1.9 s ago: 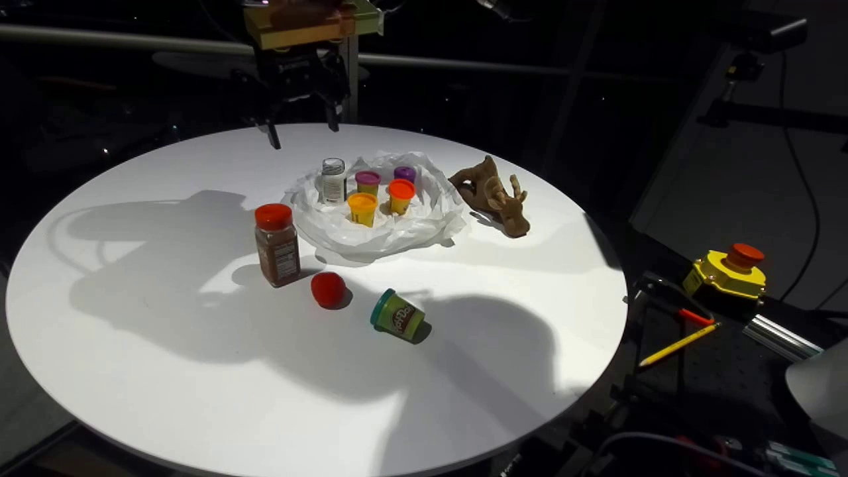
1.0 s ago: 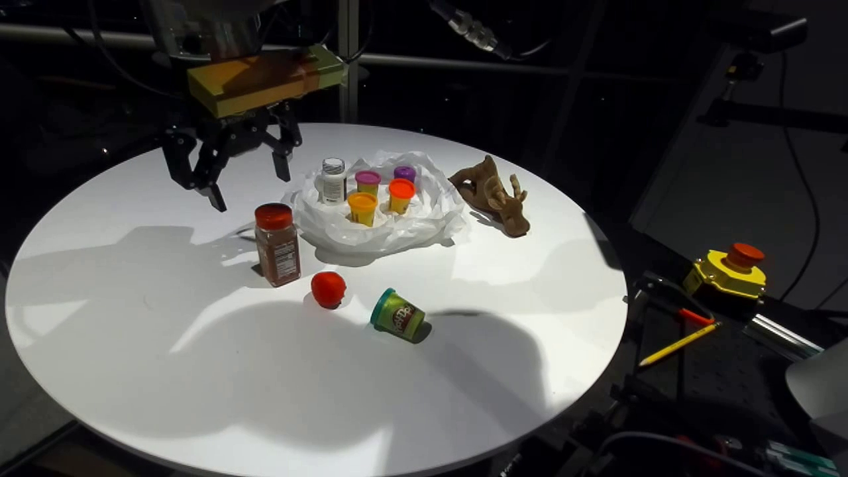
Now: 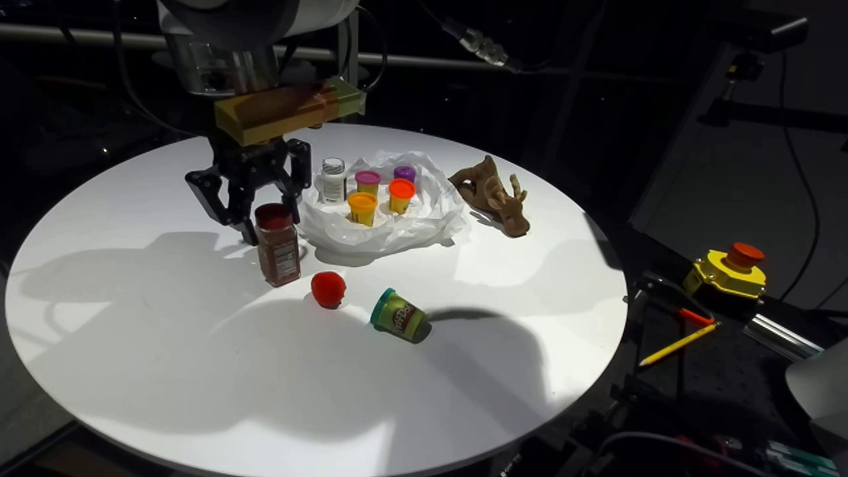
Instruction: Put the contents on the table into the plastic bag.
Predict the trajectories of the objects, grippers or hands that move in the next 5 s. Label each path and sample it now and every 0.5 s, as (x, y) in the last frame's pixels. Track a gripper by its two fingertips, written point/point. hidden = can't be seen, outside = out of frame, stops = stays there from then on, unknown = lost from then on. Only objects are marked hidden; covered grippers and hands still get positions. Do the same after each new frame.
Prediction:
brown spice jar with red lid: (277, 245) (288, 227) (319, 171) (349, 162) (347, 160) (337, 163) (333, 179) (333, 192) hidden hidden hidden
black robot gripper: (253, 244)/(295, 223) (271, 225)/(305, 207) (302, 167)/(336, 154) (333, 159)/(365, 148) (331, 157)/(363, 147) (322, 158)/(354, 149) (317, 174)/(350, 165) (319, 194)/(354, 180) (336, 223)/(373, 193) (353, 253)/(392, 205) (335, 276)/(378, 228)

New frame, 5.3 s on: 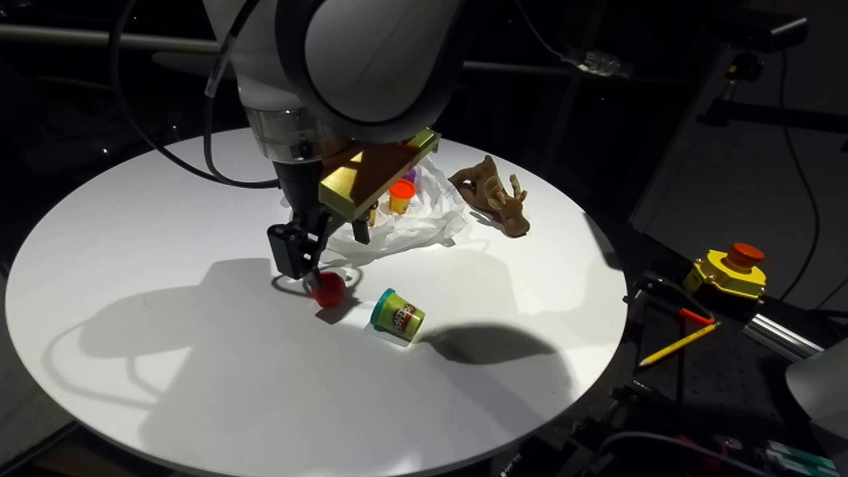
red toy strawberry: (329, 289) (329, 289) (333, 284) (342, 254) (358, 217) (375, 184) (376, 181) (372, 196) hidden hidden hidden
black robot gripper: (318, 291)/(363, 244) (316, 294)/(361, 254) (325, 295)/(350, 276) (333, 266)/(361, 247) (347, 227)/(376, 214) (362, 190)/(392, 184) (362, 187)/(394, 184) (356, 181)/(394, 180) (362, 174)/(409, 165) (371, 173)/(427, 151) (362, 247)/(410, 210)

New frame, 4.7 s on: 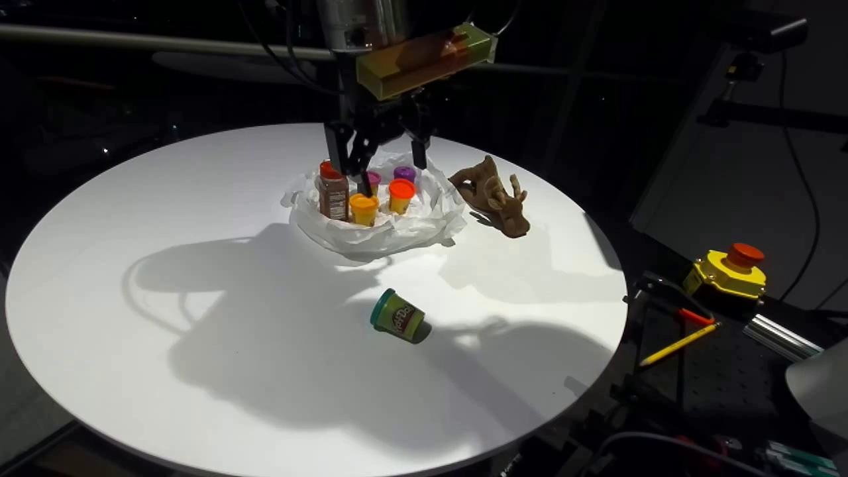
Play-Doh tub with teal lid: (396, 315) (396, 315) (396, 315) (396, 315) (399, 313) (401, 271) (398, 217) (392, 208) (387, 199) stops
black robot gripper: (367, 197)/(421, 168) (366, 268)/(408, 228) (379, 319)/(409, 269) (389, 340)/(414, 286) (392, 336)/(412, 295) (393, 287)/(410, 260) (389, 230)/(409, 209) (380, 216)/(406, 202) (371, 202)/(403, 195) (387, 185)/(426, 178) (419, 165)/(466, 155)

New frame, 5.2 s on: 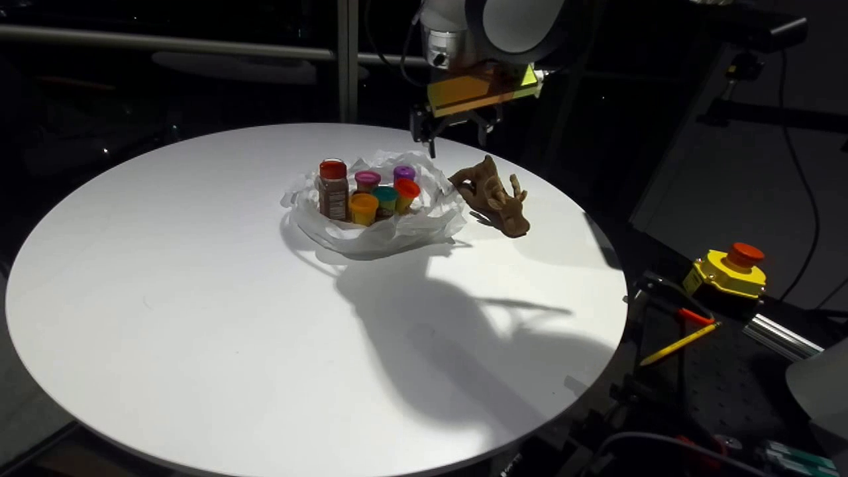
brown plush moose: (490, 196) (490, 196) (490, 196) (490, 195) (491, 190) (466, 143) (405, 125) (377, 136) (378, 156) (379, 172) (379, 172)
black robot gripper: (432, 158)/(482, 146) (468, 164)/(515, 148) (482, 174)/(529, 156) (482, 175)/(510, 165) (483, 171)/(494, 167) (465, 116)/(476, 116) (411, 92)/(423, 95) (382, 103)/(399, 109) (376, 125)/(400, 134) (375, 141)/(410, 152) (408, 133)/(459, 140)

